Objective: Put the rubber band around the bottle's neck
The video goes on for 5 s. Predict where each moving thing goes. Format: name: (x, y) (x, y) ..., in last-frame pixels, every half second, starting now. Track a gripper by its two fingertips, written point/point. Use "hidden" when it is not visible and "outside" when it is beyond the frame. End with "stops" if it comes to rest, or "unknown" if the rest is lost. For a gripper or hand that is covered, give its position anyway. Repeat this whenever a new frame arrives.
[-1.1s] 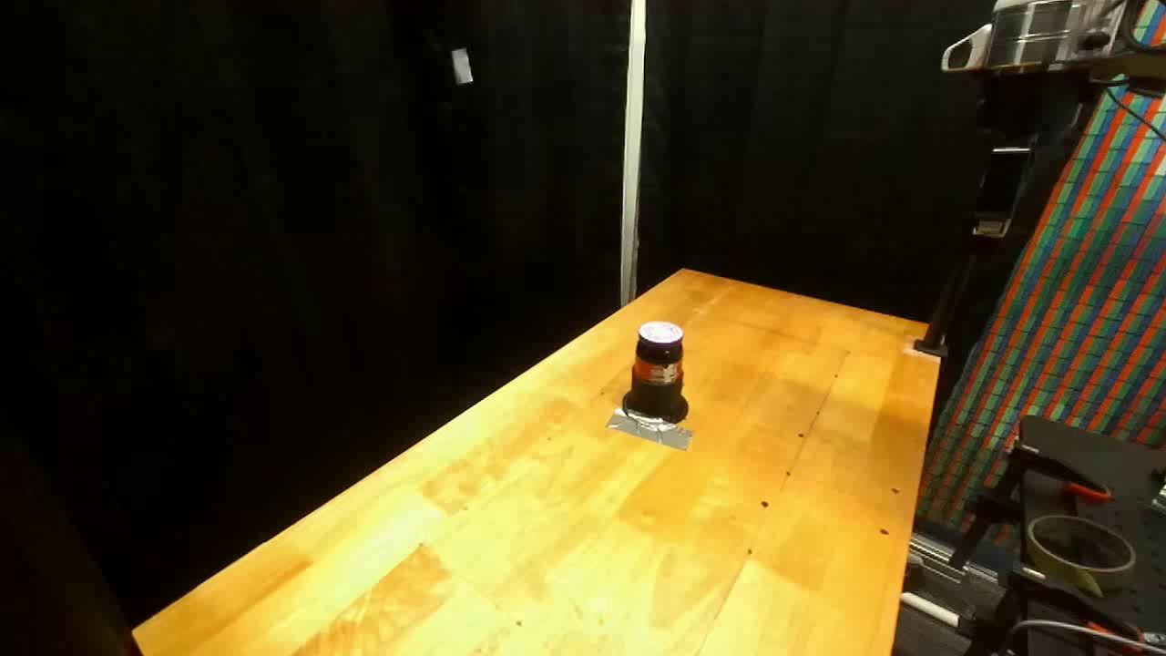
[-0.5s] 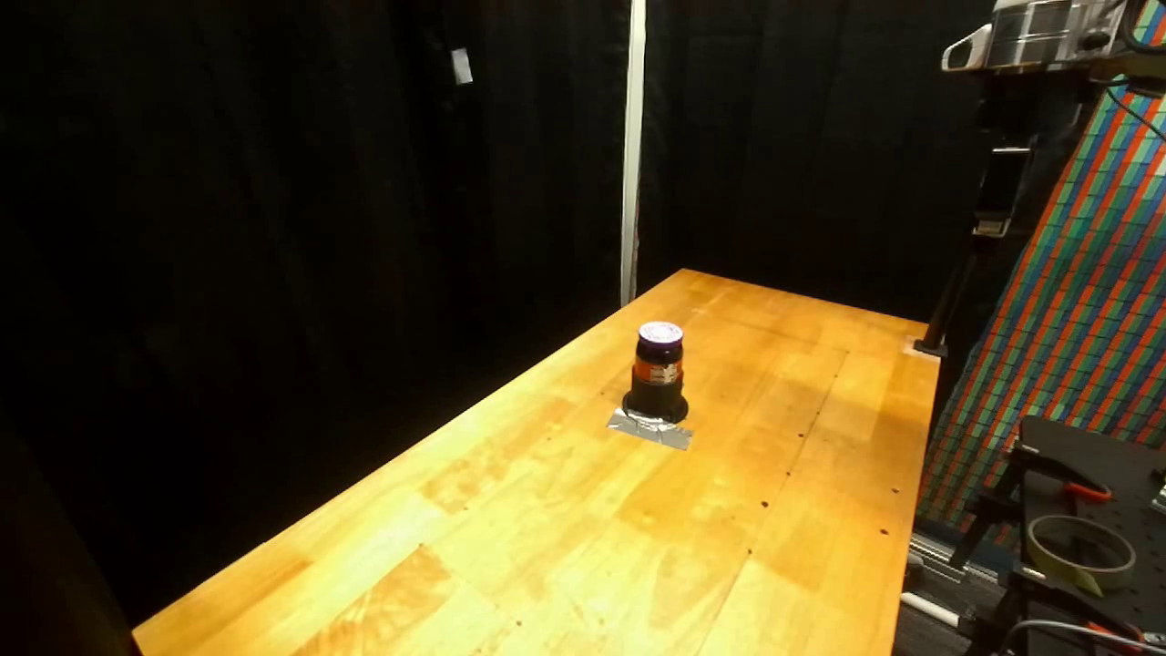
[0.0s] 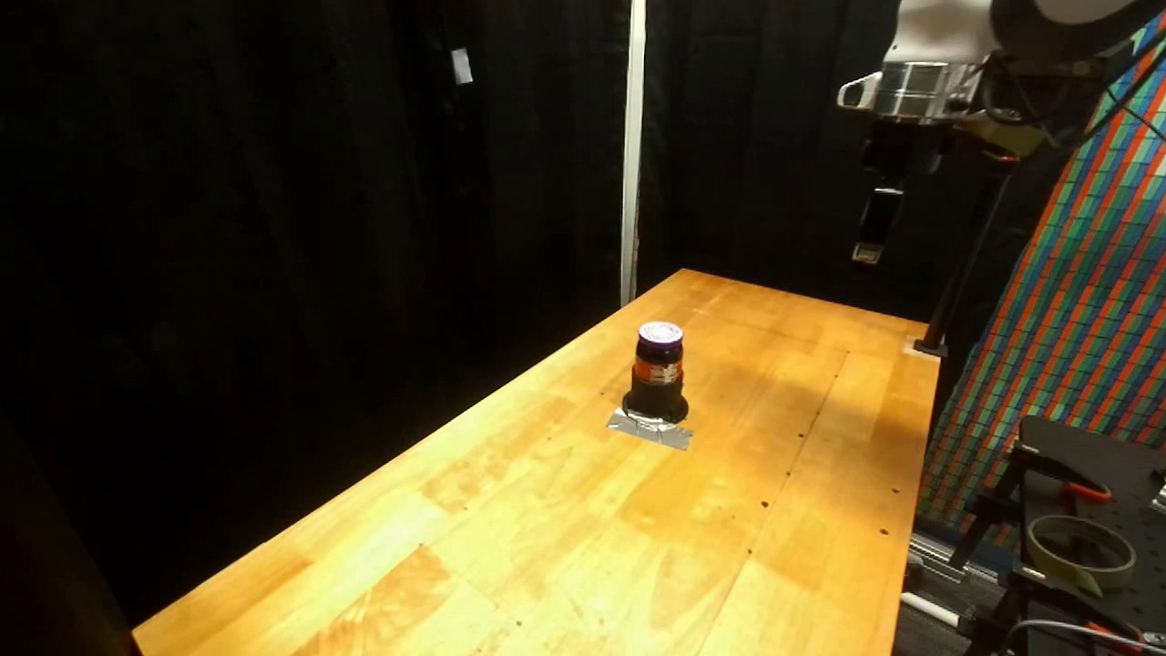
thin rubber band: (864, 264) (730, 313) (679, 333) (649, 346) (643, 353) (650, 356) (661, 359) (670, 361) (672, 361) (675, 351) (677, 343)
gripper: (864, 254)/(859, 275) (734, 293)/(728, 312) (669, 309)/(659, 330) (651, 319)/(640, 343) (650, 336)/(638, 360) (661, 341)/(651, 366) (681, 345)/(674, 372) (709, 357)/(703, 388) (703, 351)/(693, 389) (719, 334)/(705, 367) (718, 348)/(712, 359)

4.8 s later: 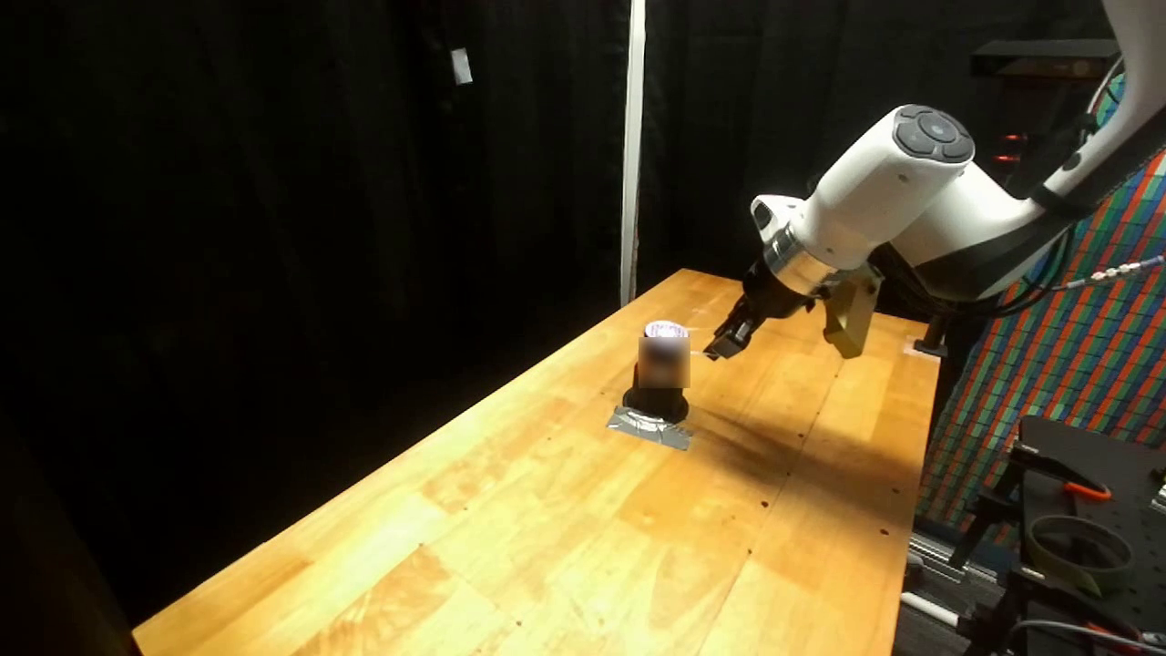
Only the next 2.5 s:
gripper: (718, 337)/(708, 357) (719, 358)/(716, 362) (720, 368)/(716, 374) (733, 376)/(728, 382) (747, 378)/(741, 384) (763, 362)/(745, 396)

